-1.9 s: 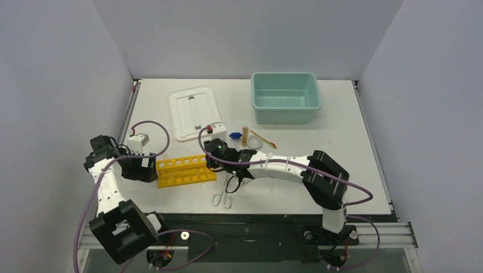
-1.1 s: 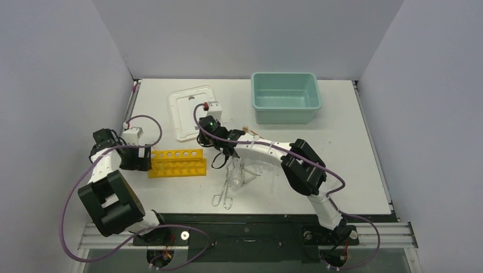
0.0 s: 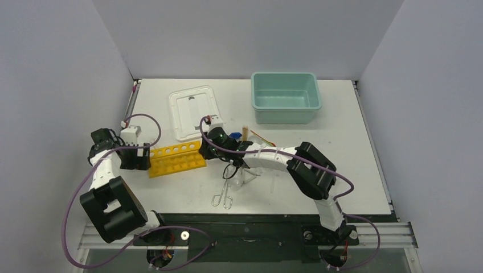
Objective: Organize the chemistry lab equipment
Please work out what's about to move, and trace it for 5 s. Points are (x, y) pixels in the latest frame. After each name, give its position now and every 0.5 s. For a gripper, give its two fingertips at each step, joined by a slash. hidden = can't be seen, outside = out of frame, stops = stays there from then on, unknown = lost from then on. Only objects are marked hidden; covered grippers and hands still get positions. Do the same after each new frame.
robot's left gripper: (131, 164)/(151, 165) (130, 163)/(150, 164) (123, 168)/(144, 169) (110, 167)/(132, 165) (113, 161)/(134, 159) (114, 158)/(135, 154) (116, 159)/(137, 155) (115, 144)/(137, 139) (134, 149)/(155, 147) (135, 152)/(156, 150) (134, 154)/(156, 152)
robot's right gripper: (197, 152)/(197, 152) (189, 142)/(190, 142) (246, 134)/(253, 134) (320, 159)/(326, 164) (322, 169)/(326, 173) (318, 164)/(321, 167) (303, 155)/(306, 157) (301, 147)/(308, 150) (282, 140)/(300, 146) (271, 147)/(289, 151) (264, 154)/(278, 156)

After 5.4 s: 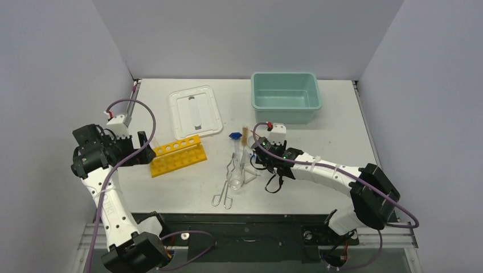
blue-capped test tube: hidden hidden hidden (267, 160) (267, 158) (267, 158) (264, 153) (219, 148) (198, 143) (187, 140) (183, 144)
robot's left gripper: (134, 156)/(155, 154) (134, 157)/(155, 155) (133, 157)/(155, 156) (132, 158)/(154, 157) (132, 159)/(154, 159) (132, 160)/(155, 160) (136, 156)/(157, 156) (154, 144)/(171, 149) (176, 146)/(187, 156) (182, 149)/(190, 155) (186, 151)/(187, 152)
robot's right gripper: (262, 156)/(271, 158) (263, 161)/(271, 162) (255, 164)/(263, 165) (263, 147)/(268, 147) (265, 154)/(270, 154) (267, 155)/(270, 155) (267, 144)/(268, 144) (221, 144)/(222, 144) (193, 140)/(194, 140) (185, 141)/(185, 141) (182, 144)/(183, 144)

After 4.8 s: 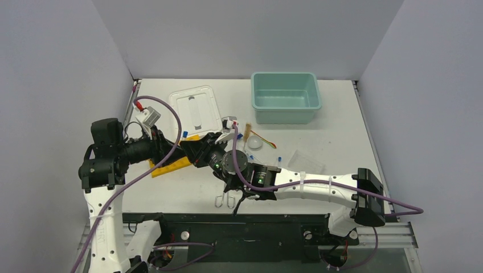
robot's left gripper: (186, 150)/(187, 152) (184, 153)/(184, 154) (183, 157)/(183, 158) (183, 160)/(184, 160) (183, 161)/(184, 162) (177, 157)/(189, 170) (169, 149)/(187, 158) (167, 149)/(185, 157) stops
robot's right gripper: (182, 144)/(183, 144) (185, 137)/(191, 137) (188, 141)/(194, 141) (183, 149)/(188, 148) (184, 149)/(185, 149) (200, 149)/(200, 148) (273, 142)/(274, 142) (308, 149)/(309, 149) (302, 149)/(303, 149) (298, 148)/(299, 149) (298, 152)/(299, 152)

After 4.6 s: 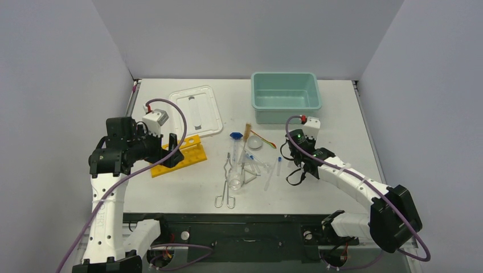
blue-capped test tube: (278, 167) (278, 167) (278, 167) (278, 167) (278, 167) (278, 167) (278, 167) hidden (260, 148) (223, 152) (200, 148)
robot's left gripper: (164, 150)/(184, 157) (163, 151)/(182, 157) (162, 150)/(182, 158) (161, 151)/(181, 158) (161, 152)/(181, 160) (159, 151)/(180, 159) (159, 152)/(179, 160) (159, 153)/(179, 162) (163, 153)/(182, 161) (176, 148)/(192, 157) (187, 154)/(197, 162)
robot's right gripper: (298, 149)/(299, 149) (298, 152)/(299, 153) (296, 154)/(299, 155) (298, 154)/(306, 157) (299, 176)/(306, 179) (291, 170)/(297, 173) (281, 163)/(286, 166) (276, 166)/(279, 166) (267, 157)/(268, 158) (223, 153)/(224, 153) (199, 147)/(200, 147)

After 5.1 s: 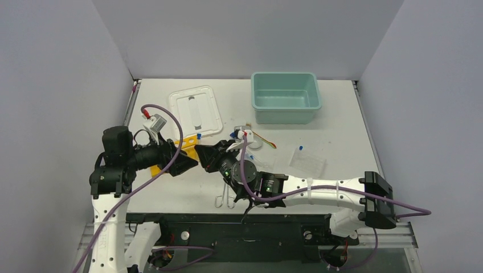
blue-capped test tube: (198, 147) (193, 149) (188, 150) (185, 152) (183, 154) (183, 155) (221, 152) (268, 148) hidden hidden hidden
robot's left gripper: (188, 154)/(197, 161) (190, 155)/(195, 159) (192, 158)/(192, 158) (188, 160)/(188, 160) (184, 162)/(185, 162) (183, 163)/(184, 164) (180, 161)/(184, 166) (170, 149)/(187, 162) (166, 148)/(185, 160) stops
robot's right gripper: (198, 147)/(198, 147) (189, 149)/(190, 149) (187, 150)/(187, 150) (189, 135)/(196, 135) (192, 147)/(198, 146) (182, 150)/(186, 150) (187, 152)/(188, 152) (269, 143)/(270, 143) (326, 149)/(327, 150) (325, 151)/(325, 152) (319, 148)/(319, 148)

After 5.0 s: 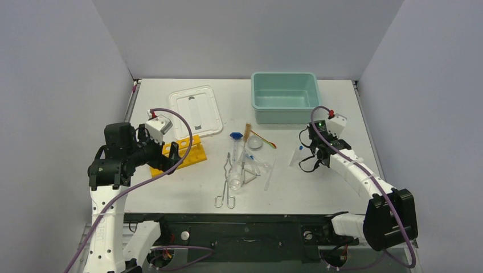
robot's right gripper: (318, 147)/(319, 148) (316, 146)/(317, 146) (314, 146)/(315, 147) (316, 149)/(317, 149) (315, 151)/(316, 151) (312, 155)/(313, 155) (312, 147)/(318, 150) (267, 146)/(272, 147) (245, 161)/(247, 161) (245, 164)/(248, 163) (248, 162)/(251, 161)

